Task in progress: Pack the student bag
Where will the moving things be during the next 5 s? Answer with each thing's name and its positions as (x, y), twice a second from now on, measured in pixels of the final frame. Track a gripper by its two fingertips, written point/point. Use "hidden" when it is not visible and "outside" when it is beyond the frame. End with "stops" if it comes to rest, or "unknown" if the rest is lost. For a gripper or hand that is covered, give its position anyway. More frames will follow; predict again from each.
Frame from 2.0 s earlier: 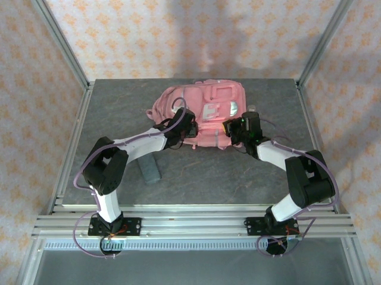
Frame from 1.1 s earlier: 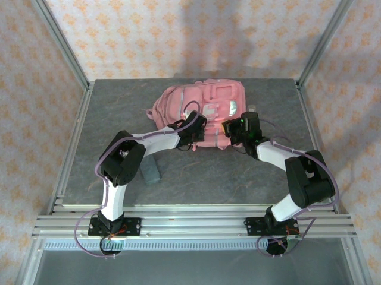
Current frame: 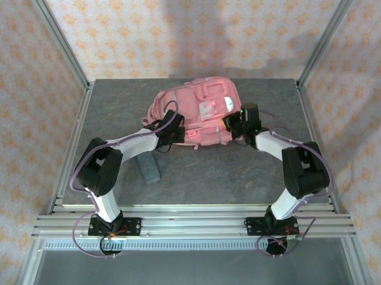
robot's left gripper: (178, 134)/(178, 134) (197, 141)/(197, 141) (197, 141)/(197, 141) (191, 143)/(191, 143) (171, 136)/(171, 136) (191, 144)/(191, 144) (205, 146)/(205, 146) (204, 146)/(204, 146) (180, 141)/(180, 141) (181, 143)/(181, 143) (197, 149)/(197, 149)
robot's right gripper: (223, 120)/(223, 120) (219, 113)/(224, 121) (200, 131)/(203, 136) (201, 133)/(201, 133) (207, 131)/(207, 131) (217, 121)/(217, 121) (220, 130)/(223, 135) (214, 138)/(214, 139) (217, 135)/(217, 135) (222, 123)/(222, 123) (218, 126)/(222, 130)

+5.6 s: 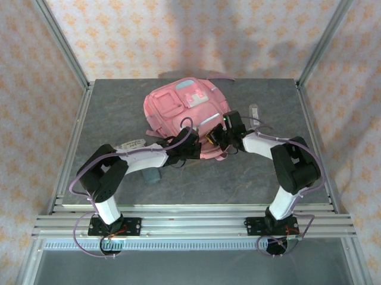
robot's left gripper: (198, 149)/(198, 149) (182, 141)/(182, 141) (172, 144)/(172, 144) (180, 136)/(190, 136) (194, 140)/(204, 141) (197, 140)/(197, 140) (188, 141)/(188, 141) (197, 145)/(197, 145) (197, 146)/(200, 146) (197, 146)/(199, 146) (193, 146)/(193, 146)
robot's right gripper: (207, 137)/(207, 137) (207, 133)/(207, 133) (212, 131)/(212, 131) (208, 120)/(208, 120) (208, 119)/(208, 119) (207, 119)/(207, 119) (206, 122)/(206, 123) (199, 128)/(199, 128) stops

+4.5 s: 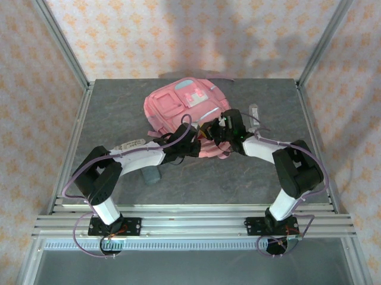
robot's left gripper: (197, 146)/(199, 146) (192, 146)/(192, 146) (187, 145)/(190, 145) (185, 145)/(191, 146) (189, 147)/(192, 147) (188, 146)/(188, 146) (184, 142)/(184, 142) (193, 144)/(193, 144) (184, 143)/(184, 143) (165, 132)/(165, 132) (152, 124)/(158, 123)
robot's right gripper: (199, 129)/(199, 129) (199, 130)/(199, 130) (200, 131)/(200, 131) (200, 131)/(200, 131) (200, 131)/(200, 131) (201, 132)/(201, 132) (201, 131)/(201, 131) (201, 131)/(201, 131) (202, 131)/(202, 131) (204, 131)/(204, 131) (202, 118)/(202, 118)

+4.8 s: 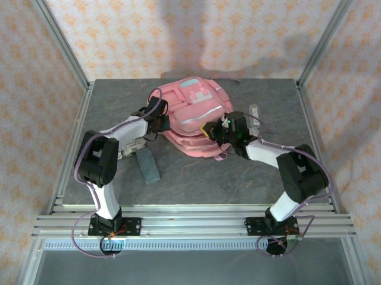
grey-blue rectangular case: (148, 166) (148, 166) (148, 166) (148, 166) (155, 153) (169, 144) (182, 137) (226, 121) (242, 124) (239, 126) (239, 126)
robot's left gripper: (161, 125)/(161, 124) (138, 127)/(150, 123) (132, 161)/(148, 154) (139, 164)/(154, 158) (148, 155)/(159, 150) (165, 140)/(174, 132) (169, 139)/(180, 129) (175, 123)/(191, 121) (192, 122)/(208, 130) (193, 126)/(208, 135) (200, 131)/(200, 132)
robot's right gripper: (203, 128)/(203, 128) (206, 120)/(211, 125) (219, 131)/(236, 139) (212, 142)/(227, 148) (203, 147)/(215, 151) (178, 156)/(189, 154) (179, 151)/(182, 150) (223, 133)/(227, 134) (239, 134)/(242, 136) (237, 135)/(240, 138) (236, 136)/(239, 138)

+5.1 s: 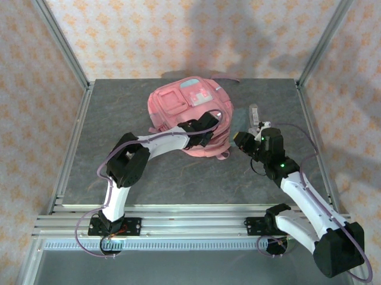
grey-blue rectangular case: (239, 126) (229, 131) (199, 120) hidden hidden hidden hidden hidden hidden hidden hidden
robot's left gripper: (200, 131)/(200, 131) (199, 104)/(199, 104) (196, 93)/(196, 93) (197, 92)/(197, 92) (197, 94)/(197, 94) (199, 96)/(199, 96) (189, 99)/(204, 102) (136, 136)/(154, 125) (124, 156)/(133, 137) (125, 159)/(130, 140) (126, 156)/(128, 145)
robot's right gripper: (236, 136)/(239, 138) (228, 140)/(230, 142) (202, 129)/(204, 131) (180, 119)/(185, 125) (195, 124)/(198, 128) (182, 119)/(184, 122) (210, 130)/(219, 137) (210, 135)/(222, 139) (200, 137)/(212, 140) stops

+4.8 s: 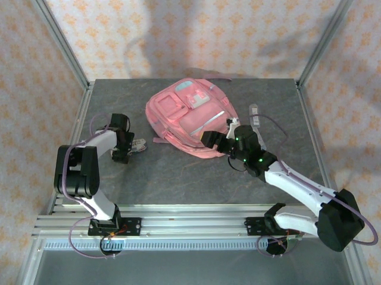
newspaper-print glasses case: (129, 148) (135, 146) (142, 143) (144, 142) (144, 142) (145, 143) (147, 141) (158, 133) (175, 136) (200, 132) (225, 127)
robot's left gripper: (125, 158)/(129, 141) (126, 154)/(129, 143) (143, 135)/(149, 125) (131, 147)/(139, 129) (134, 145)/(143, 129) (135, 144)/(141, 136) (136, 143)/(142, 136) (150, 131)/(156, 122) (165, 132)/(171, 123) (165, 126)/(176, 113) (175, 118)/(190, 115)
robot's right gripper: (202, 135)/(214, 138) (198, 138)/(209, 141) (180, 142)/(190, 144) (179, 142)/(190, 144) (181, 142)/(192, 144) (183, 142)/(194, 144) (183, 143)/(194, 145) (175, 143)/(186, 145) (172, 141)/(179, 142) (181, 138)/(185, 139) (225, 125)/(228, 128)

